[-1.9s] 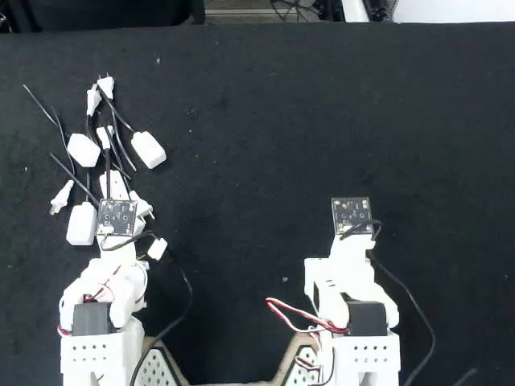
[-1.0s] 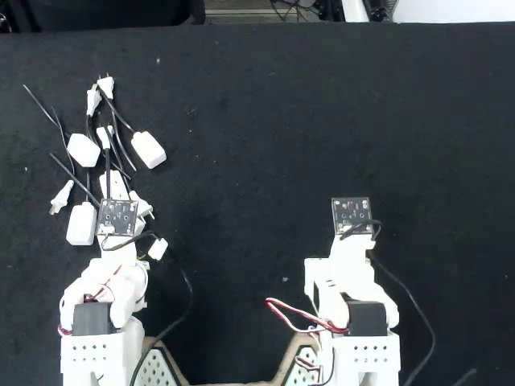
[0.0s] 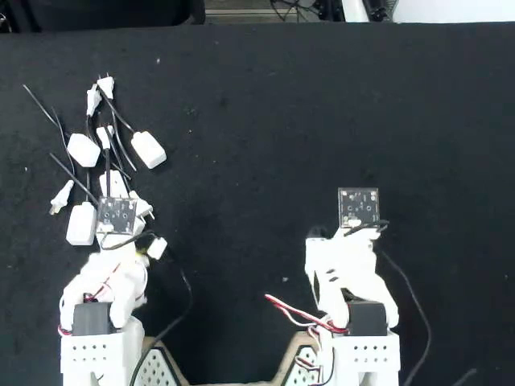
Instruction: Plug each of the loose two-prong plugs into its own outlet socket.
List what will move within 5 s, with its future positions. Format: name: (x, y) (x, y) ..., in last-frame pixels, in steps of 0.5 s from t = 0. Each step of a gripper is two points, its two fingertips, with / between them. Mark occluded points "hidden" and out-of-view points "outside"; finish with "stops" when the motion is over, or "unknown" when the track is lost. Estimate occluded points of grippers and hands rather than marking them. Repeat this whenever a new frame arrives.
white outlet socket with black cord: (124, 224) (124, 224) (124, 224) (124, 224) (124, 224) (124, 224) (117, 224) hidden (201, 219) (212, 221) (207, 217)
left gripper: (118, 245)/(127, 245) (52, 203)/(59, 202) (25, 181)/(34, 180) (55, 190)/(73, 191) (89, 215)/(116, 208) (100, 238)/(130, 211) (101, 236)/(127, 211) (112, 192)/(142, 184) (178, 219)/(209, 217) (168, 221)/(198, 220) (173, 229)/(202, 229)
right gripper: (346, 239)/(354, 239) (364, 208)/(373, 207) (370, 189)/(380, 188) (359, 189)/(370, 187) (279, 204)/(287, 199) (259, 214)/(267, 208) (259, 216)/(267, 210) (308, 196)/(317, 194) (342, 189)/(351, 189) stops

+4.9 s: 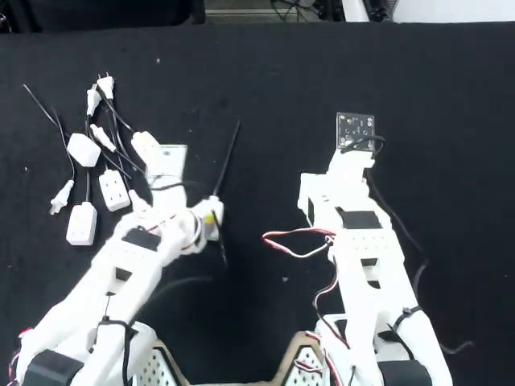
white outlet socket with black cord: (209, 219) (198, 212) (188, 206) (188, 206) (172, 206) (178, 213) (197, 224) (196, 226) (191, 223) (171, 213) (164, 208)
left gripper: (177, 231)/(206, 231) (155, 222)/(185, 221) (134, 213)/(165, 211) (170, 224)/(199, 225) (153, 222)/(182, 220) (158, 226)/(184, 226) (176, 234)/(199, 243) (168, 220)/(196, 229) (168, 205)/(200, 217) (154, 194)/(183, 205) (131, 191)/(160, 197)
right gripper: (342, 189)/(351, 189) (342, 189)/(351, 189) (342, 189)/(351, 189) (328, 191)/(337, 190) (328, 191)/(337, 190) (328, 191)/(337, 190) (332, 190)/(341, 189) (344, 188)/(352, 188) (350, 187)/(359, 188) stops

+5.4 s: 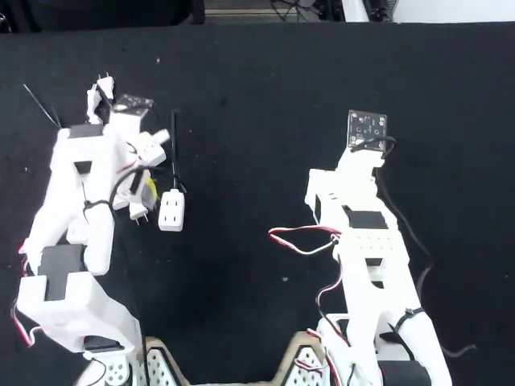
white outlet socket with black cord: (171, 210) (197, 210) (212, 211) (208, 217) (199, 229) (197, 232) (205, 228) (215, 223) (241, 208) (244, 207) (237, 225)
left gripper: (122, 199)/(151, 204) (151, 207)/(184, 211) (169, 195)/(202, 194) (161, 189)/(193, 176) (145, 199)/(177, 184) (133, 204)/(164, 200) (146, 216)/(178, 219) (165, 230)/(199, 238) (204, 215)/(237, 223) (184, 191)/(214, 184) (162, 195)/(191, 179)
right gripper: (350, 187)/(359, 188) (350, 187)/(359, 188) (350, 187)/(359, 188) (350, 187)/(359, 188) (350, 187)/(359, 188) (350, 187)/(359, 188) (358, 188)/(367, 189) (368, 188)/(377, 190) stops

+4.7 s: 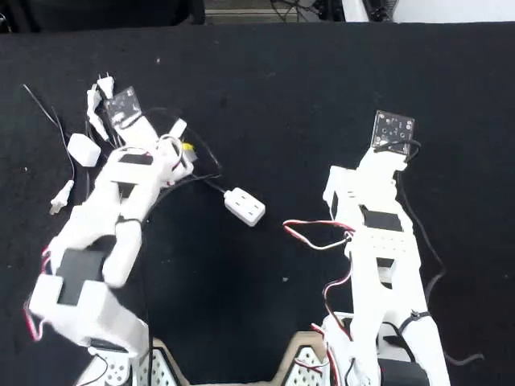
white outlet socket with black cord: (244, 207) (232, 237) (225, 257) (224, 258) (239, 242) (250, 224) (255, 205) (264, 200) (269, 207) stops
left gripper: (167, 179)/(194, 162) (159, 207)/(189, 191) (150, 228)/(184, 219) (152, 249)/(187, 258) (185, 244)/(218, 255) (206, 231)/(235, 240) (210, 210)/(231, 213) (218, 203)/(236, 207) (188, 201)/(218, 205) (132, 207)/(166, 206) (112, 213)/(144, 208)
right gripper: (369, 187)/(378, 189) (369, 187)/(378, 189) (369, 187)/(378, 189) (369, 187)/(378, 189) (373, 188)/(382, 189) (375, 188)/(384, 190) (375, 188)/(384, 190) (375, 188)/(384, 190) (375, 188)/(384, 190) (363, 187)/(372, 188) (355, 187)/(363, 187)

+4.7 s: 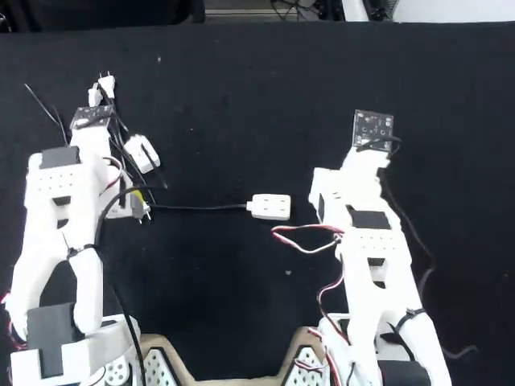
white two-prong plug with black cord: (140, 205) (140, 205) (140, 205) (140, 205) (141, 206) (136, 209) (135, 210) (134, 214) (132, 216) (126, 219) (125, 221)
left gripper: (110, 216)/(143, 213) (113, 212)/(145, 204) (116, 209)/(146, 196) (121, 208)/(149, 192) (128, 212)/(154, 196) (129, 212)/(150, 200) (129, 213)/(147, 203) (129, 219)/(157, 207) (123, 215)/(143, 205) (121, 216)/(142, 207) (120, 214)/(137, 208)

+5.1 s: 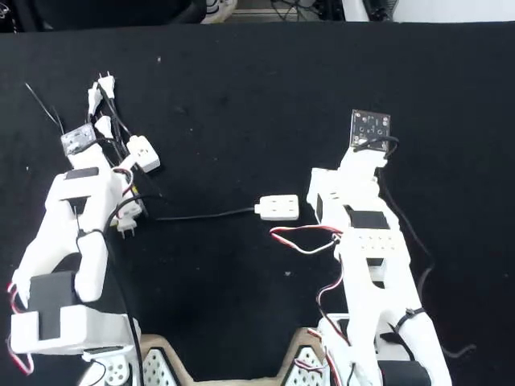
white two-prong plug with black cord: (126, 221) (126, 209) (126, 196) (119, 185) hidden hidden (193, 267) (193, 269) stops
white outlet socket with black cord: (143, 153) (151, 152) (159, 152) (161, 152) hidden (161, 152) stops
white two-prong plug with black cord: (104, 126) (105, 130) (105, 134) (102, 134) (106, 135) (112, 137) stops
left gripper: (120, 213)/(135, 208) (120, 201)/(136, 197) (119, 190)/(137, 186) (111, 179)/(132, 176) (138, 180)/(159, 182) (187, 209)/(205, 218) (204, 241)/(223, 254) (161, 240)/(182, 246) (91, 222)/(113, 215) (60, 218)/(82, 205) (50, 223)/(71, 208)
right gripper: (352, 187)/(361, 187) (352, 187)/(361, 187) (352, 187)/(361, 187) (352, 187)/(361, 187) (352, 187)/(361, 187) (352, 187)/(361, 187) (354, 187)/(363, 187) (320, 207)/(328, 205) (260, 241)/(267, 234) (226, 274)/(229, 261) (209, 271)/(212, 250)

